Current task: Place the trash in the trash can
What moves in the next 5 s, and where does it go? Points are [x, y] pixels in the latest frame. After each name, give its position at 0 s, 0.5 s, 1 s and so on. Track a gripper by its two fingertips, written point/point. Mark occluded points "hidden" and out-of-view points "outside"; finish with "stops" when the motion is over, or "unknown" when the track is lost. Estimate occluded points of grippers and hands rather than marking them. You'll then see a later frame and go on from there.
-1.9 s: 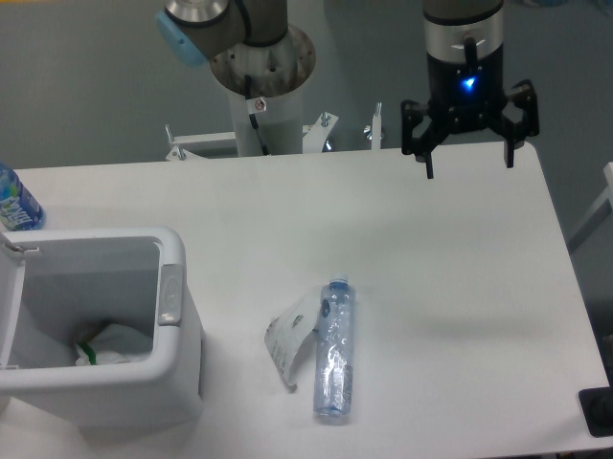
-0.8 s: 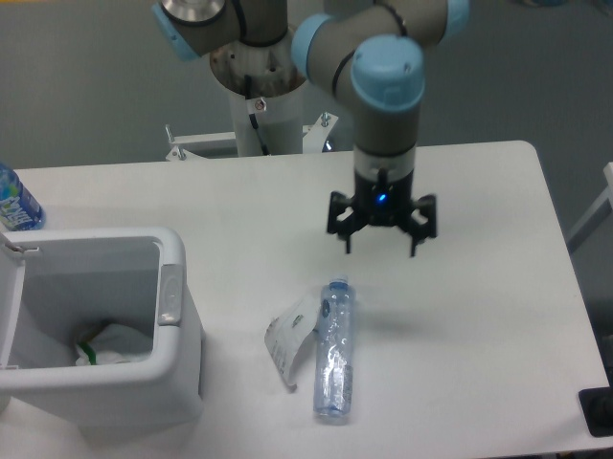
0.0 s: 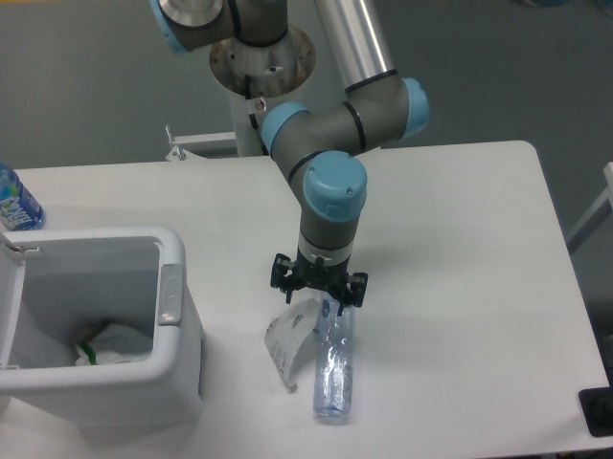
white crumpled wrapper: [291, 339] [286, 343] [282, 347] [288, 359] [336, 384] [227, 351] [126, 320] [122, 345] stops
gripper: [339, 312]/[288, 299] [315, 309]/[309, 308] [290, 313]/[290, 313] [276, 310]/[276, 310] [346, 333]/[346, 333] [246, 287]/[246, 287] [107, 240]/[94, 237] [150, 234]/[66, 213] [364, 298]/[295, 301] [416, 343]/[352, 348] [377, 378]/[321, 373]

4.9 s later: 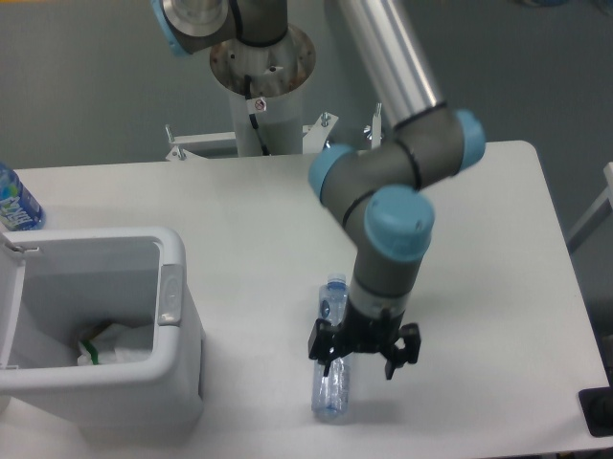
clear plastic bottle: [332, 352] [332, 352] [332, 352] [332, 352] [332, 352] [330, 352] [329, 353] [340, 362] [352, 372] [291, 370] [170, 358]
gripper: [387, 373]/[329, 369] [360, 387]/[306, 379] [352, 391]/[299, 383] [348, 392]/[297, 383] [347, 391]/[301, 384] [344, 390]/[305, 384] [343, 390]/[309, 385] [345, 390]/[312, 385] [375, 407]/[332, 407] [380, 388]/[320, 397] [231, 365]/[162, 366]

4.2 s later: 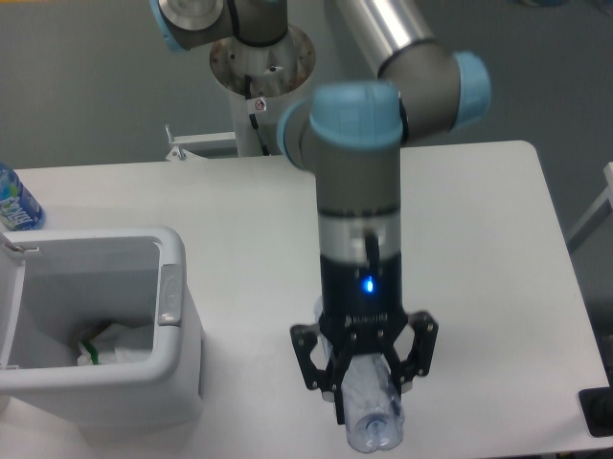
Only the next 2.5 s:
clear plastic bottle: [358, 377] [238, 365] [117, 353] [69, 348] [80, 347] [91, 346]
gripper: [394, 410]/[342, 416] [328, 372]/[263, 377] [150, 378]/[82, 374] [95, 378]/outside [194, 357]/[97, 352] [440, 309]/[362, 337]

